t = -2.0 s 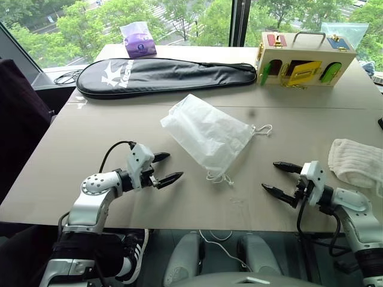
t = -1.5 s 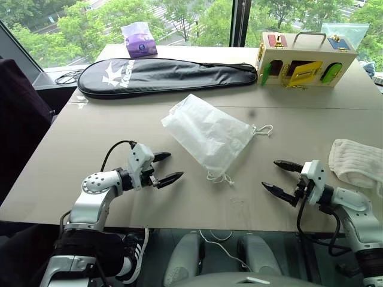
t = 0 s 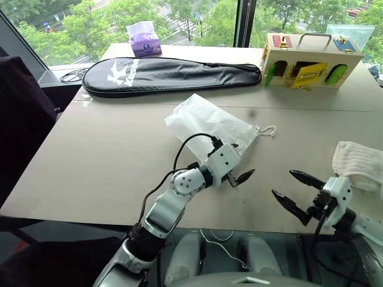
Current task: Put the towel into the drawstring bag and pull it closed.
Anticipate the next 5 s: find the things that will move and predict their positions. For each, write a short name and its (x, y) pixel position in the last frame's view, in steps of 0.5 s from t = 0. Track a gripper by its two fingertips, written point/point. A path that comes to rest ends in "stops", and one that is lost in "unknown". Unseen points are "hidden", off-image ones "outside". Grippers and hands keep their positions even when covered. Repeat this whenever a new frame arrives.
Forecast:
white drawstring bag: (212, 133) (212, 133) (212, 133) (201, 121) (196, 105) (202, 93) (217, 90) (220, 91) (223, 95) (233, 109) (248, 127)
cream ribbed towel: (361, 166) (361, 166) (361, 166) (361, 166) (361, 166) (360, 166) (359, 166) (357, 169) (354, 170) (305, 168) (247, 169)
left gripper: (239, 145)/(256, 169) (237, 141)/(249, 166) (223, 140)/(232, 160) (210, 130)/(213, 135) (197, 109)/(199, 112) (195, 87)/(197, 89) (201, 76)/(203, 78) (203, 75)/(205, 77) (209, 80)/(211, 82) (226, 96)/(227, 99) (244, 116)/(245, 120)
right gripper: (289, 171)/(271, 190) (302, 175)/(283, 195) (305, 171)/(284, 190) (305, 168)/(284, 185) (322, 153)/(297, 167) (354, 141)/(325, 149) (367, 155)/(343, 157) (353, 166)/(347, 167) (351, 168)/(346, 170) (305, 165)/(301, 168) (253, 168)/(249, 171)

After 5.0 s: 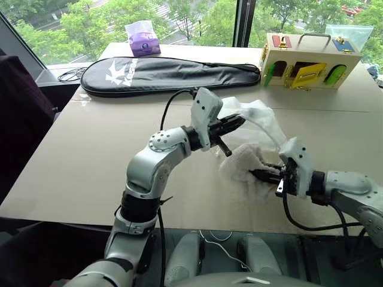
white drawstring bag: (248, 127) (246, 118) (251, 109) (246, 111) (238, 96) (253, 116) (251, 120) (249, 120) (249, 120) (249, 121) (246, 126)
cream ribbed towel: (247, 169) (252, 141) (261, 122) (251, 120) (248, 103) (254, 120) (253, 122) (251, 123) (251, 124) (251, 125) (249, 130)
left gripper: (244, 116)/(245, 120) (245, 123)/(247, 128) (250, 124)/(253, 128) (256, 118)/(259, 122) (254, 115)/(257, 119) (252, 110)/(254, 114) (250, 103)/(252, 106) (250, 102)/(252, 105) (254, 101)/(256, 104) (252, 105)/(254, 109) (241, 124)/(245, 134)
right gripper: (253, 168)/(249, 171) (254, 143)/(250, 146) (263, 123)/(260, 125) (253, 123)/(250, 126) (249, 114)/(246, 116) (269, 115)/(248, 121) (267, 133)/(243, 146) (274, 155)/(253, 171) (279, 147)/(259, 153) (278, 152)/(274, 153) (280, 151)/(277, 152)

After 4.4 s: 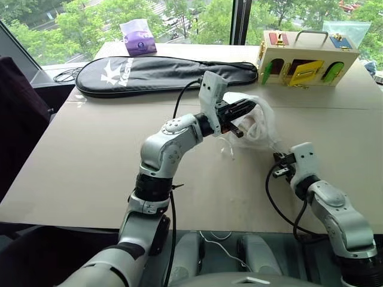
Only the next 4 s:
white drawstring bag: (249, 120) (247, 125) (245, 130) (244, 133) (247, 115) (251, 84) (247, 92) (239, 112) (238, 117)
cream ribbed towel: (251, 124) (250, 129) (248, 134) (247, 137) (249, 118) hidden hidden hidden hidden
left gripper: (254, 101)/(256, 104) (243, 120)/(247, 129) (233, 139)/(237, 153) (221, 155)/(223, 164) (205, 104)/(206, 107) (167, 58)/(168, 61) (137, 68)/(139, 71) (164, 111)/(173, 123) (154, 149)/(164, 166)
right gripper: (278, 152)/(274, 154) (280, 151)/(276, 152) (282, 149)/(278, 151) (284, 151)/(281, 152) (316, 135)/(313, 138) (361, 99)/(358, 101) (370, 108)/(367, 110) (330, 143)/(314, 153) (335, 158)/(316, 174)

